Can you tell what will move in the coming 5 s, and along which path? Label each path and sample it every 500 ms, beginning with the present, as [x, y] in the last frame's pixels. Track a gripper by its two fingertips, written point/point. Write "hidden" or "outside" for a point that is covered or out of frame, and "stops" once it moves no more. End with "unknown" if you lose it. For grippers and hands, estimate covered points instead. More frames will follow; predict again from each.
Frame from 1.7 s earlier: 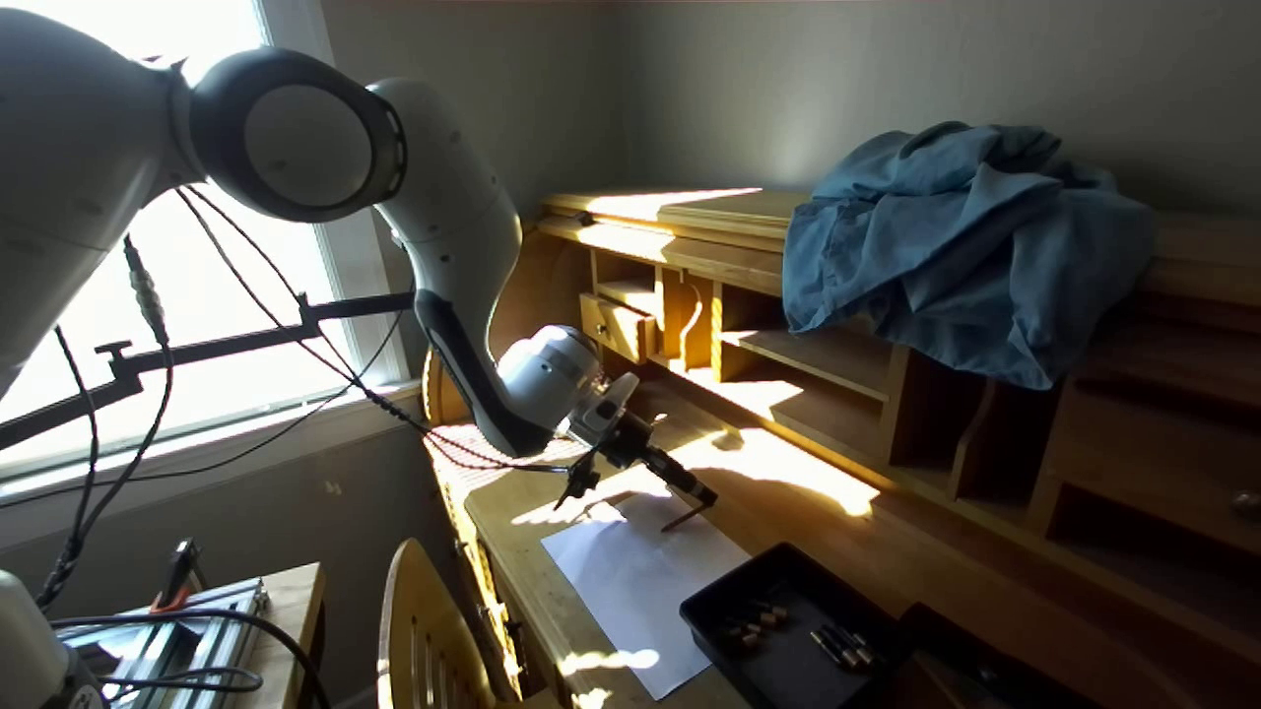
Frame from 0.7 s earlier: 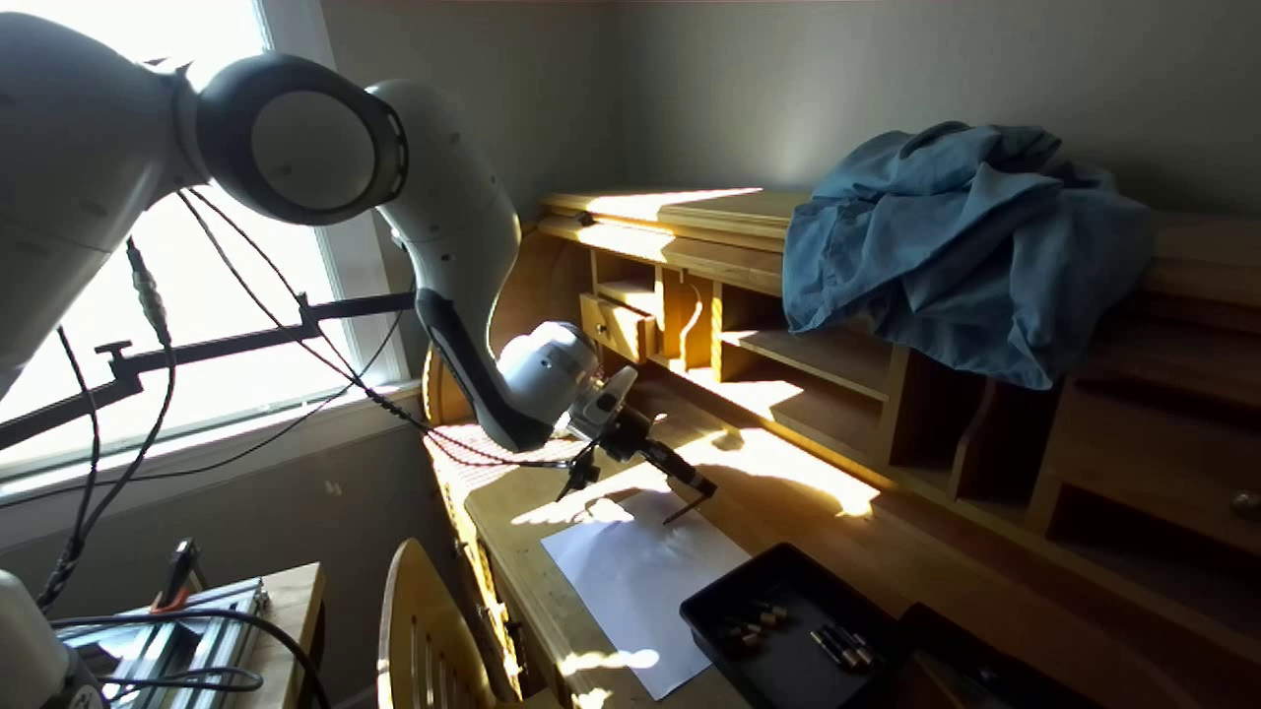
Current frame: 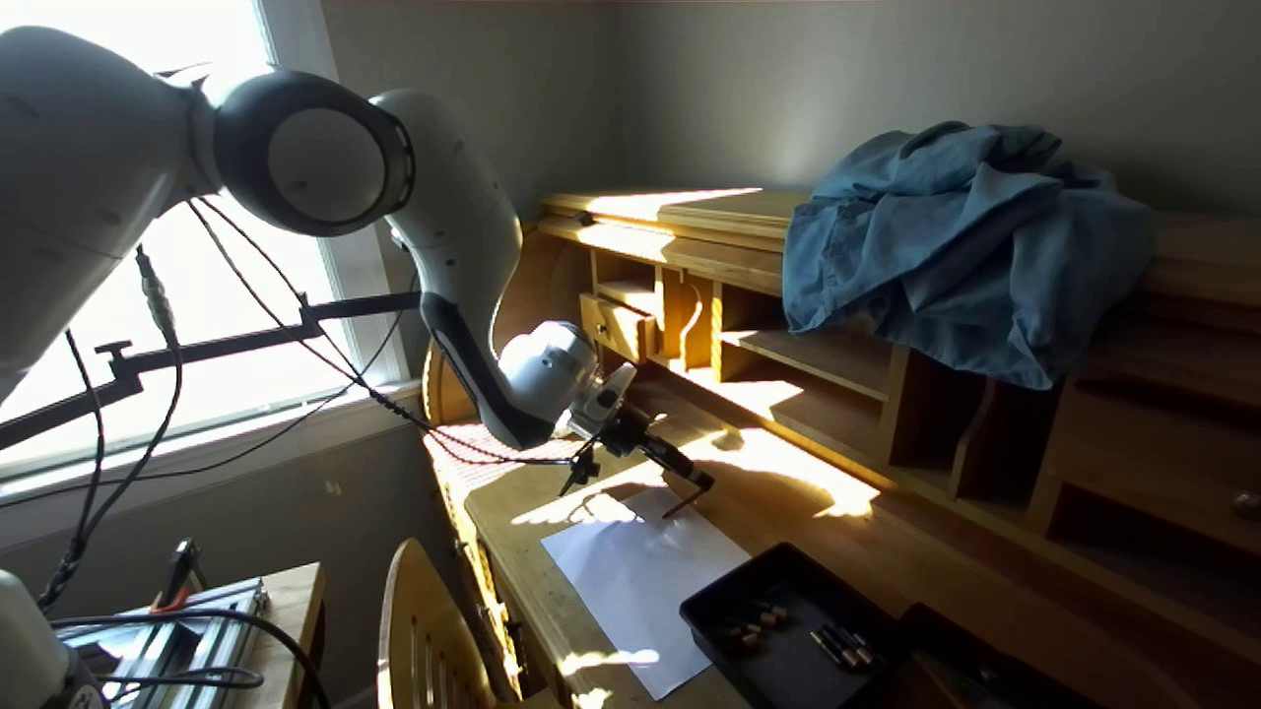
gripper: [709, 483]/[708, 483] [715, 492]/[714, 492] [720, 502]/[719, 502] [721, 503]/[720, 503] [718, 498]/[717, 497] [710, 484]/[709, 484] [707, 484]/[706, 484] [704, 486]/[698, 483] [676, 479]/[661, 463] [644, 481]/[629, 465] [632, 461]/[614, 447]

